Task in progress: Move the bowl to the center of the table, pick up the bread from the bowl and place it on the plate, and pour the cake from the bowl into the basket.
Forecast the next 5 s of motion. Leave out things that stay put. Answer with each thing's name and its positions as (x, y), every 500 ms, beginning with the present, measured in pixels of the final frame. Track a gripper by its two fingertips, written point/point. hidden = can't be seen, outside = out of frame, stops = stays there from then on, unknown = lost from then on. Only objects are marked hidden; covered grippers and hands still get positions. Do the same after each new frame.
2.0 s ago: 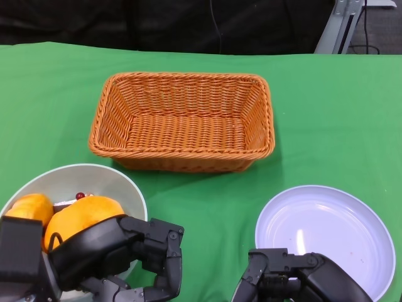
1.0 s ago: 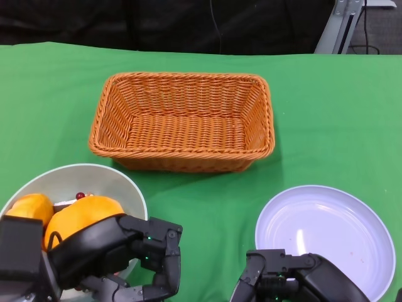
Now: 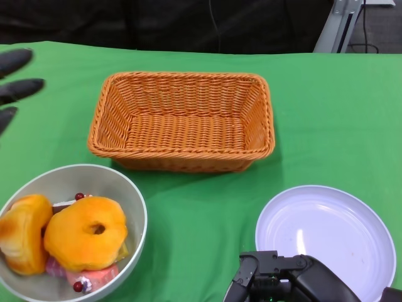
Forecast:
grey bowl of pastries: (69, 234) (69, 234) (69, 234) (69, 234) (69, 234) (73, 234) (83, 235) (103, 237) (125, 239) (150, 243) (166, 245)
ring-shaped bread: (85, 233) (85, 233) (85, 233) (85, 233) (85, 233) (89, 234) (99, 235) (118, 238) (139, 241) (163, 246) (178, 250)
left gripper: (16, 109)/(32, 53) outside outside outside outside (24, 154)/(11, 156) (41, 154)/(28, 158) (62, 155)/(48, 160) (84, 159)/(71, 164) (106, 160)/(94, 166) (122, 154)/(109, 162)
right gripper: (246, 301)/(224, 301) (244, 301)/(222, 301) (242, 301)/(220, 301) (240, 301)/(218, 301) (237, 301)/(215, 301) (235, 301)/(213, 301) (233, 301)/(211, 301) (231, 301)/(209, 301) (228, 301)/(206, 301) (227, 301)/(205, 301) (224, 301)/(202, 301)

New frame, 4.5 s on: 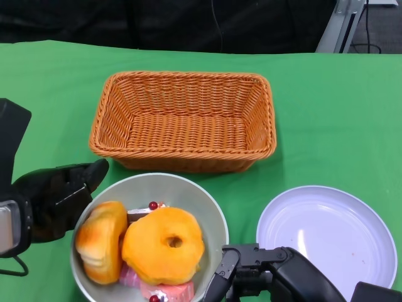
grey bowl of pastries: (150, 243) (166, 245) (179, 247) (182, 247) (181, 247) (180, 247) (180, 247) (180, 247) (180, 247) (181, 247) (169, 236)
ring-shaped bread: (163, 246) (178, 250) (190, 254) (193, 255) (192, 255) (192, 255) (192, 255) (192, 255) (192, 255) (193, 254) (180, 237)
left gripper: (106, 160)/(94, 166) (122, 154)/(109, 162) (136, 151)/(122, 162) (140, 150)/(127, 161) (124, 138)/(110, 143) (107, 143)/(102, 131) (103, 156)/(108, 134) (110, 163)/(120, 150) (116, 161)/(124, 153) (119, 160)/(127, 152) (120, 158)/(128, 150)
right gripper: (227, 301)/(205, 301) (224, 301)/(202, 301) (222, 301)/(200, 301) (221, 301)/(199, 301) (220, 301)/(199, 301) (231, 301)/(213, 300) (240, 296)/(221, 284) (247, 291)/(229, 243) (234, 298)/(219, 220) (222, 301)/(210, 222) (196, 289)/(188, 202)

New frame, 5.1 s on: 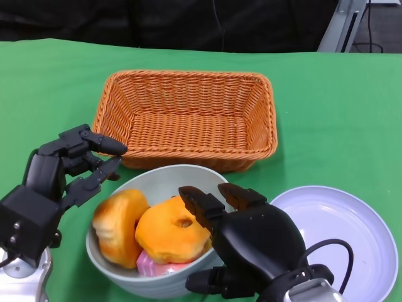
grey bowl of pastries: (163, 231) (167, 238) (170, 242) (171, 244) stops
ring-shaped bread: (175, 230) (180, 243) (183, 249) (185, 251) stops
left gripper: (121, 158)/(128, 150) (120, 157)/(127, 150) (120, 156)/(126, 149) (120, 155)/(126, 148) (121, 154)/(126, 147) (117, 153)/(122, 147) (113, 153)/(117, 147) (107, 155)/(112, 148) (108, 155)/(113, 149) (111, 155)/(116, 148) (116, 155)/(121, 148)
right gripper: (186, 284)/(179, 190) (181, 280)/(171, 186) (180, 283)/(166, 192) (182, 291)/(162, 205) (185, 298)/(158, 217) (190, 271)/(173, 195) (195, 243)/(187, 173) (210, 201)/(206, 135) (211, 198)/(209, 134) (195, 211)/(190, 147) (176, 225)/(166, 159)

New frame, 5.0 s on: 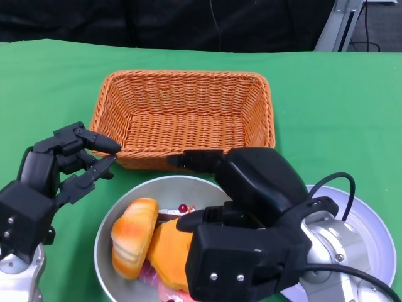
ring-shaped bread: (188, 253) (188, 253) (188, 253) (188, 253) (188, 253) (188, 253) (182, 248) (178, 244) stops
left gripper: (116, 155)/(121, 148) (118, 155)/(124, 149) (123, 154)/(128, 147) (124, 154)/(129, 147) (124, 155)/(130, 149) (126, 155)/(132, 149) (129, 158)/(135, 152) (131, 160)/(137, 153) stops
right gripper: (176, 225)/(166, 159) (172, 245)/(156, 182) (181, 258)/(164, 200) (185, 266)/(168, 211) (185, 270)/(168, 215) (186, 275)/(169, 221) (189, 276)/(166, 219) (191, 272)/(163, 219) (192, 269)/(163, 221) (191, 266)/(163, 223) (192, 262)/(163, 223)

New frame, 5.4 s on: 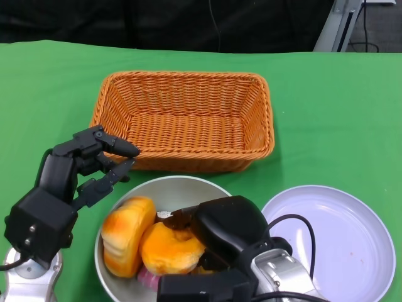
ring-shaped bread: (175, 246) (177, 243) (180, 241) (180, 242) (180, 226) (180, 205) (224, 186) (279, 194) (312, 213) (326, 228) (332, 243)
left gripper: (134, 159)/(140, 152) (134, 159)/(140, 152) (135, 160)/(141, 153) (136, 159)/(142, 153) (137, 161)/(143, 154) (138, 163)/(143, 157) (129, 163)/(135, 155) (117, 162)/(124, 154) (112, 160)/(118, 153) stops
right gripper: (192, 259)/(163, 222) (194, 255)/(165, 220) (194, 250)/(175, 224) (190, 236)/(179, 221) (193, 217)/(177, 202) (198, 197)/(174, 179) (247, 183)/(226, 160) (304, 195)/(285, 170) (333, 217)/(324, 193) (340, 234)/(346, 212) (344, 248)/(355, 226)

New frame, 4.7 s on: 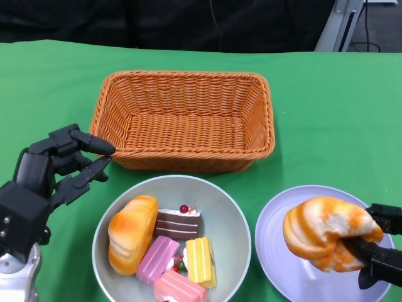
ring-shaped bread: (332, 234) (331, 250) (326, 264) (324, 264) (317, 260) (303, 253) (280, 240) stops
left gripper: (110, 157)/(116, 150) (113, 156)/(119, 150) (116, 156)/(122, 149) (116, 158)/(122, 151) (116, 158)/(122, 151) (117, 159)/(123, 152) (117, 159)/(124, 152) (122, 161)/(129, 154) (126, 163)/(133, 156) (131, 165)/(138, 158) (127, 164)/(134, 155)
right gripper: (342, 240)/(355, 219) (345, 254)/(353, 231) (347, 266)/(344, 238) (347, 253)/(336, 226) (335, 251)/(328, 215) (319, 240)/(316, 200) (298, 216)/(299, 179) (269, 226)/(264, 182) (240, 236)/(229, 186) (212, 245)/(195, 189) (190, 264)/(163, 212)

